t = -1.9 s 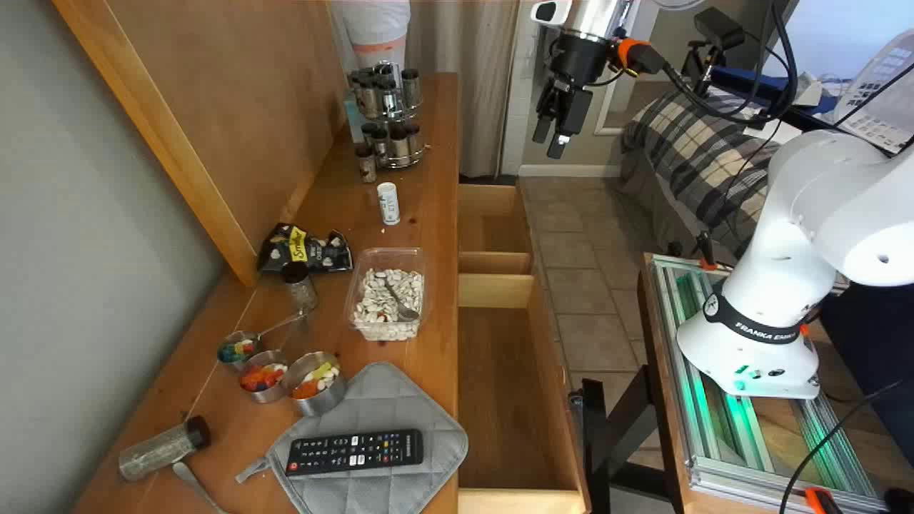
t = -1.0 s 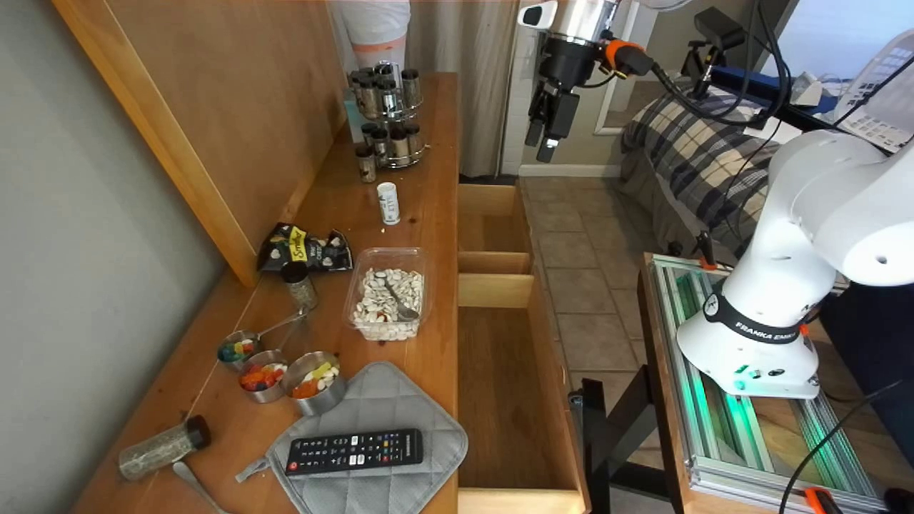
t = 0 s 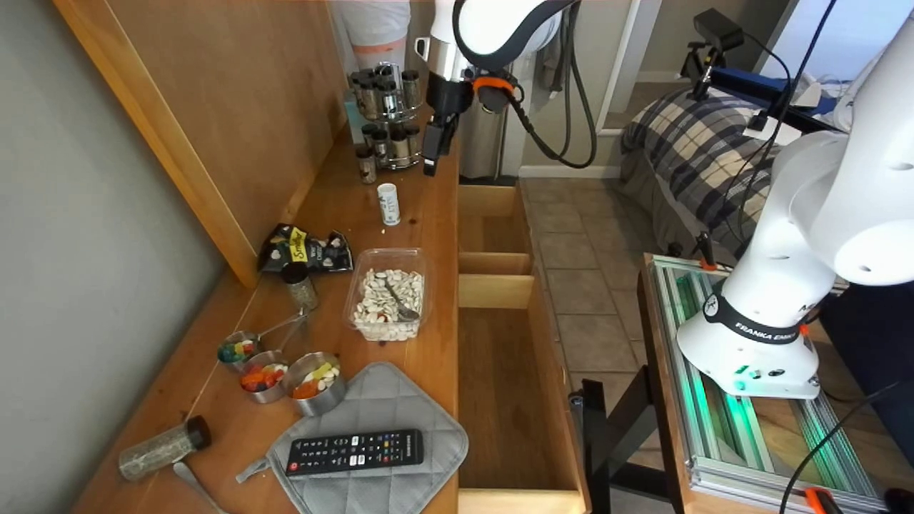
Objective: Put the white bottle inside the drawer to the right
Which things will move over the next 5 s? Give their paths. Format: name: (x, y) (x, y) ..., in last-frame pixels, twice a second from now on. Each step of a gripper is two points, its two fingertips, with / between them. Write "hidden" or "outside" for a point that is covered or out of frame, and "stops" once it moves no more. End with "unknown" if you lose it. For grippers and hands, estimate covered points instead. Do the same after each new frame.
small white bottle: (388, 204) (388, 204) (388, 204) (388, 204) (388, 204) (390, 203) (397, 200) (457, 185) (517, 174) (505, 175) (511, 193)
gripper: (443, 153)/(430, 173) (419, 172)/(401, 193) (412, 179)/(391, 199) (406, 185)/(381, 202) (403, 190)/(379, 205) (399, 194)/(383, 205) (402, 193)/(390, 201) (460, 178)/(448, 185) (523, 171)/(509, 175) (511, 173)/(496, 176) (517, 191)/(502, 193)

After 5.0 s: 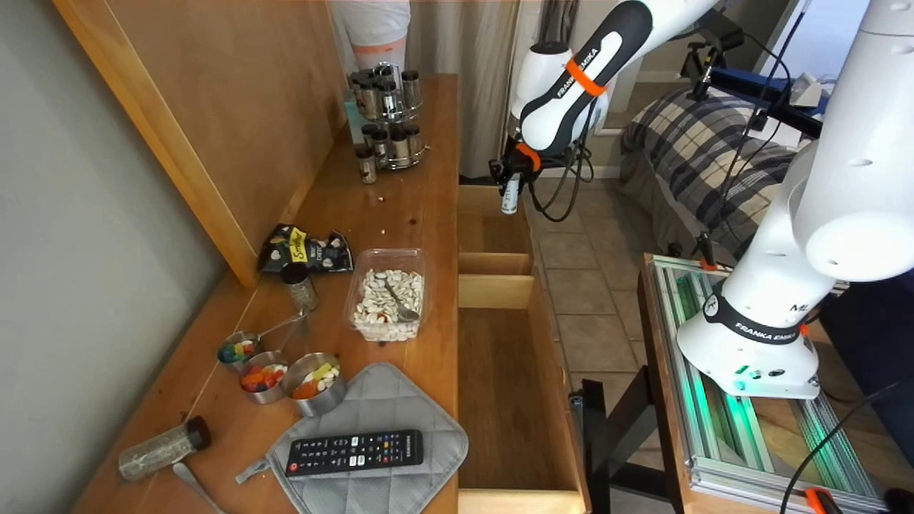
small white bottle: (511, 193) (501, 196) (491, 198) (494, 204) (492, 213) hidden hidden hidden hidden hidden hidden
gripper: (517, 191)/(502, 193) (496, 199)/(482, 199) (497, 197)/(483, 198) (500, 203)/(486, 204) (501, 212)/(487, 212) (489, 212)/(476, 213) (481, 217)/(469, 219) (477, 221)/(465, 224) (474, 224)/(463, 228) (478, 221)/(467, 225) (480, 220)/(468, 223)

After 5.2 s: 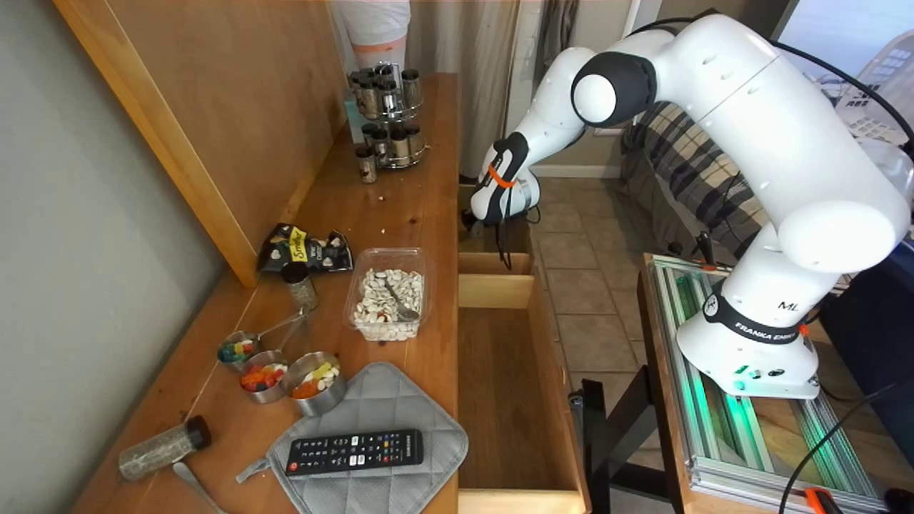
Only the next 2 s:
gripper: (485, 223)/(469, 228) (494, 225)/(471, 233) (491, 213)/(468, 222) (492, 204)/(472, 214) (505, 179)/(491, 193)

